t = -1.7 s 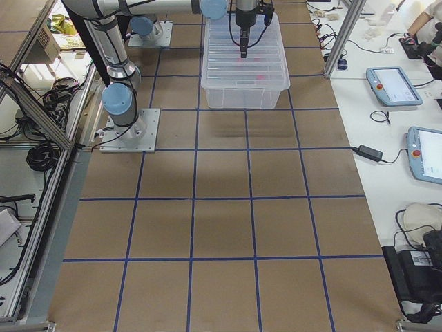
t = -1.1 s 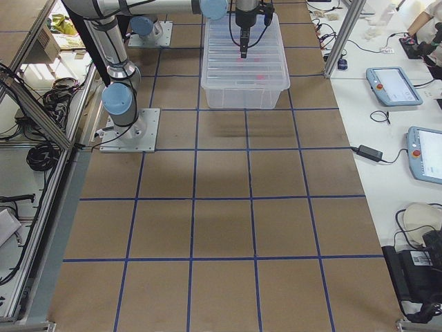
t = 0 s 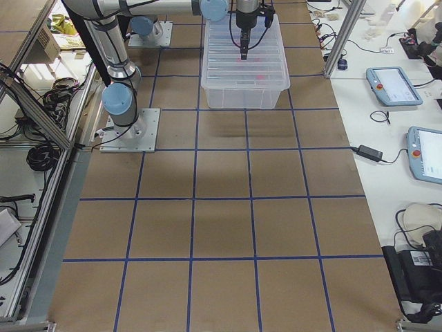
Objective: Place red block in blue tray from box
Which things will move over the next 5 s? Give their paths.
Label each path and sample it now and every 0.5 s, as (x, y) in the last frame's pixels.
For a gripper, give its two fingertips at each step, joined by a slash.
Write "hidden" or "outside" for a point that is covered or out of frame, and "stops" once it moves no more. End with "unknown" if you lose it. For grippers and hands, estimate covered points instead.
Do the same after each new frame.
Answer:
clear plastic box lid: (244, 50) (244, 50) (244, 50) (244, 50) (245, 51) (245, 52) (245, 56) (245, 64) (244, 71) (243, 79) (242, 84)
robot's right gripper: (246, 45)/(244, 59) (247, 52)/(245, 66) (249, 71)/(248, 86) (248, 83)/(247, 97) (248, 86)/(248, 100) (248, 87)/(249, 102) (248, 95)/(250, 110) (247, 104)/(250, 119) (246, 114)/(250, 131) (244, 124)/(248, 141) (243, 129)/(245, 147)

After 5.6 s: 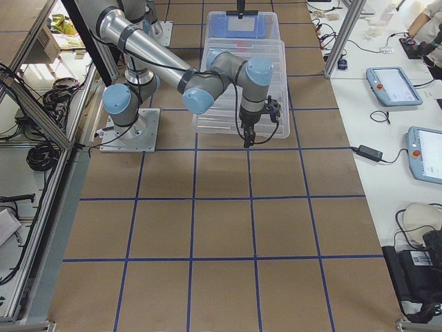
robot's left gripper: (239, 7)/(240, 16) (237, 21)/(239, 29) (237, 28)/(239, 35) (237, 32)/(238, 39) (239, 37)/(240, 44) (239, 40)/(240, 47) (239, 42)/(240, 49) (239, 44)/(240, 51) (239, 47)/(239, 51) (241, 42)/(241, 45) (244, 19)/(245, 22)
robot's right gripper: (244, 129)/(246, 147) (248, 119)/(250, 138) (248, 110)/(251, 129) (249, 81)/(251, 98) (250, 55)/(248, 69) (249, 45)/(246, 58) (249, 45)/(246, 58) (250, 45)/(247, 58) (252, 44)/(251, 58) stops

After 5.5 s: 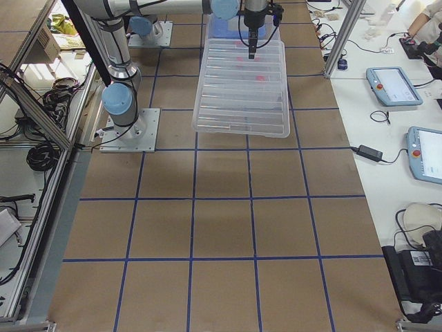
robot's left gripper: outside outside outside/(242, 2) (240, 13)/(241, 14) (238, 16)/(239, 20) (243, 3)/(245, 10) outside outside outside outside outside
robot's right gripper: (252, 44)/(251, 58) (252, 44)/(251, 58) (252, 44)/(251, 58) (252, 44)/(251, 58) (252, 44)/(251, 58) (252, 44)/(252, 58) (252, 44)/(252, 58) (252, 44)/(252, 58) (252, 44)/(252, 58) (254, 47)/(253, 61) (258, 71)/(257, 87)

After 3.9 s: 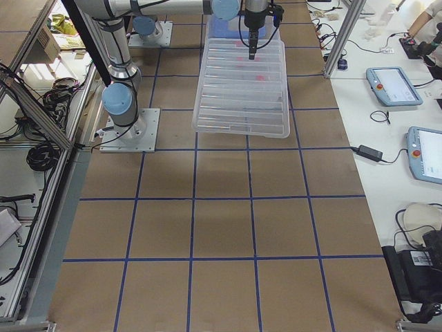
robot's right gripper: (252, 44)/(252, 58) (253, 46)/(253, 60) (258, 66)/(257, 81) (251, 102)/(251, 120) (238, 134)/(239, 154) (234, 140)/(235, 160) (233, 138)/(234, 159) (232, 138)/(233, 159) (232, 138)/(233, 158) stops

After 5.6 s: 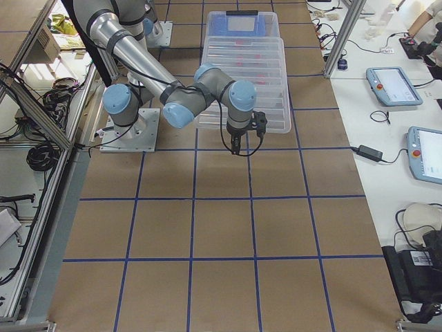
clear plastic box lid: (243, 82) (244, 80) (244, 77) (244, 75) (244, 72) (244, 69) (244, 65) (244, 60) (244, 55) (244, 52) (244, 51)
robot's right gripper: (235, 131)/(235, 151) (235, 130)/(235, 150) (236, 125)/(236, 145) (237, 122)/(236, 141) (238, 118)/(237, 137) (239, 112)/(238, 131) (239, 106)/(237, 124) (239, 99)/(236, 116) (238, 94)/(235, 111) (239, 90)/(235, 106) (239, 88)/(236, 104)

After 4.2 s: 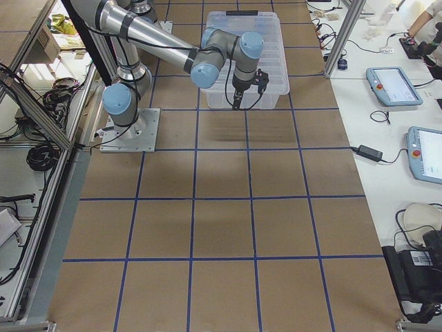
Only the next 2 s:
robot's right gripper: (238, 92)/(235, 109) (239, 89)/(235, 105) (240, 88)/(236, 104) (241, 75)/(238, 91) (242, 55)/(239, 70)

